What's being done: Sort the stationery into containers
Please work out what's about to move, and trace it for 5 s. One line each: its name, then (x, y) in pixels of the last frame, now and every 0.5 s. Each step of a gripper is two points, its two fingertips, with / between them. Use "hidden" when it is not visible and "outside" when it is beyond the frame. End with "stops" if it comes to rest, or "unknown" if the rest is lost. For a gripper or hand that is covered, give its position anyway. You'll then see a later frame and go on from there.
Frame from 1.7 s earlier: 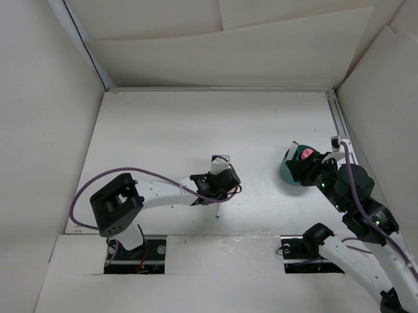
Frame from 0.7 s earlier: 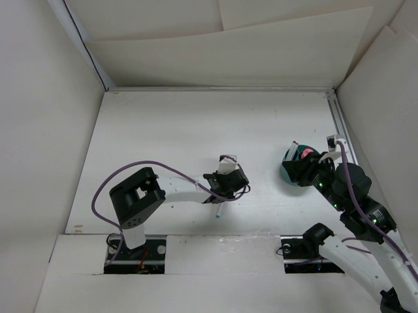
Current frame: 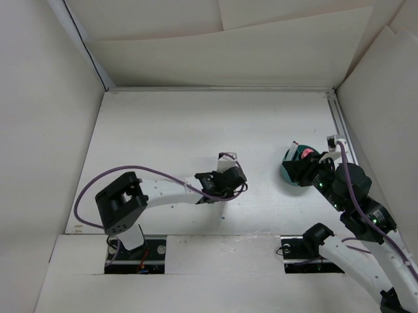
white pen with blue cap: (225, 203) (249, 170) (270, 138) (286, 118) (286, 129) stops
robot's left gripper: (228, 190)/(230, 190) (245, 161)/(248, 161) (279, 119)/(282, 119) (289, 119)/(291, 119) (282, 116)/(289, 117) (262, 115)/(272, 114) (244, 133)/(248, 132) (220, 133)/(224, 133) (207, 146)/(211, 146) (209, 152)/(213, 152) (211, 153)/(215, 153)
robot's right gripper: (284, 162)/(290, 161) (291, 160)/(297, 160) (306, 158)/(312, 158) (312, 156)/(318, 157) (311, 156)/(318, 157) (302, 155)/(303, 155) (290, 126)/(290, 126) (286, 119)/(298, 121) (282, 129)/(296, 130) (283, 132)/(299, 131) (281, 129)/(293, 127)

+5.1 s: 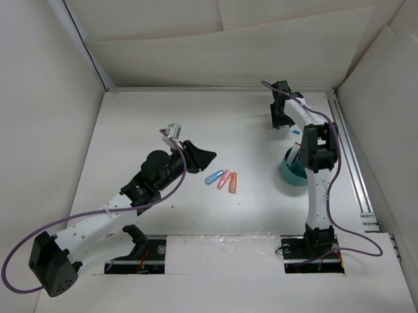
white pen with blue cap: (287, 128) (279, 131) (270, 134) (261, 137) (260, 140) (260, 142) hidden (260, 142) stops
robot's left gripper: (211, 153)/(215, 153) (211, 153)/(215, 153) (211, 156)/(216, 156) (214, 158)/(219, 157) (217, 157)/(222, 157) (235, 147)/(242, 148) (262, 131)/(272, 137) (261, 135)/(271, 144) (264, 136)/(271, 144) (267, 135)/(272, 140) (265, 139)/(269, 142)
robot's right gripper: (280, 129)/(289, 127) (279, 130)/(280, 130) (265, 133)/(266, 133) (259, 132)/(260, 132) (286, 112)/(286, 112) (282, 123)/(282, 123) (291, 123)/(303, 124) (294, 132)/(309, 132) (291, 135)/(305, 134) (292, 138)/(305, 135) (297, 139)/(311, 136)

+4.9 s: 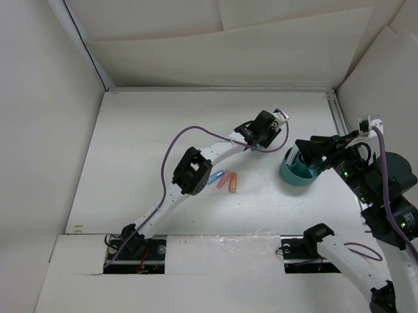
white pen with blue cap: (262, 142) (257, 144) (262, 134) (274, 128) (288, 136) (296, 137) (297, 138) (297, 140) (295, 146) (295, 151) (293, 152)
robot's left gripper: (265, 138)/(269, 142) (263, 142)/(264, 143) (266, 126)/(269, 127) (276, 120)/(279, 121) (294, 127)/(296, 128) (299, 126)/(301, 126) (300, 130)/(302, 131) (300, 131)/(301, 131) (297, 138)/(299, 138) (290, 144)/(295, 145) (289, 130)/(299, 135)
robot's right gripper: (297, 139)/(311, 136) (298, 140)/(311, 136) (299, 140)/(313, 138) (313, 146)/(327, 146) (314, 146)/(329, 146) (308, 149)/(323, 150) (306, 149)/(321, 149) (305, 149)/(320, 149) (304, 148)/(318, 148) stops

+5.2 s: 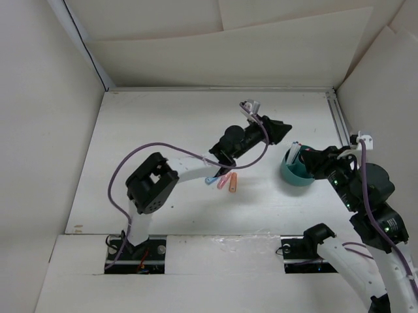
orange mini highlighter: (233, 183) (233, 183) (233, 183) (233, 183) (234, 183) (236, 180) (259, 162) (278, 147) hidden hidden hidden
robot's left gripper: (282, 122)/(290, 125) (217, 150)/(222, 149) (197, 174)/(202, 173) (198, 178)/(203, 178) (196, 176)/(202, 176) (197, 177)/(202, 176) (197, 177)/(202, 177) (201, 178)/(206, 178) (203, 179)/(208, 179) stops
robot's right gripper: (302, 150)/(308, 150) (261, 174)/(265, 174) (233, 181)/(244, 179) (228, 174)/(239, 173) (232, 176)/(239, 175) (231, 177)/(238, 176) (233, 170)/(237, 170) (290, 138)/(295, 140) (307, 150)/(312, 153) (302, 161)/(307, 163) (303, 160)/(308, 163)

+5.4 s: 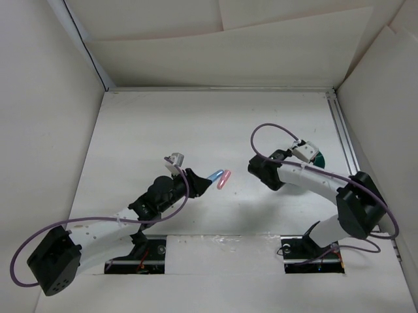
orange mini highlighter: hidden hidden (268, 158) (269, 158) (268, 158) (267, 159) (266, 160) (277, 173) (295, 184) (303, 173) (299, 176)
robot's left gripper: (205, 180)/(211, 180) (218, 176)/(223, 178) (256, 176)/(260, 185) (263, 171)/(269, 178) (265, 170)/(272, 175) (268, 169)/(271, 171) (267, 171)/(269, 172) (276, 181)/(278, 182) (294, 194)/(296, 194) (302, 180)/(305, 179) (296, 186)/(299, 185)
robot's right gripper: (305, 157)/(309, 161) (294, 147)/(299, 150) (275, 145)/(281, 146) (270, 149)/(275, 150) (266, 149)/(271, 150) (265, 151)/(270, 151) (266, 152)/(271, 152) (277, 148)/(296, 152) (307, 119)/(330, 131) (303, 120)/(327, 130) (312, 123)/(335, 133)

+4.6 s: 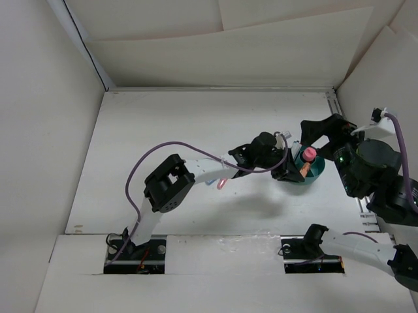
robot's left gripper: (302, 181)/(304, 180) (297, 185)/(300, 183) (299, 178)/(301, 176) (298, 180)/(301, 178) (300, 178)/(303, 177) (297, 179)/(301, 177) (297, 176)/(303, 173) (285, 171)/(290, 170) (213, 166)/(218, 165) (212, 188)/(219, 188) (216, 189)/(224, 189)
robot's right gripper: (304, 120)/(329, 130) (309, 124)/(333, 134) (308, 126)/(331, 135) (307, 127)/(330, 135) (305, 127)/(328, 135) (303, 128)/(326, 135) (303, 128)/(325, 136) (304, 129)/(326, 136) (291, 143)/(295, 143) (278, 146)/(289, 146) (276, 145)/(288, 145)

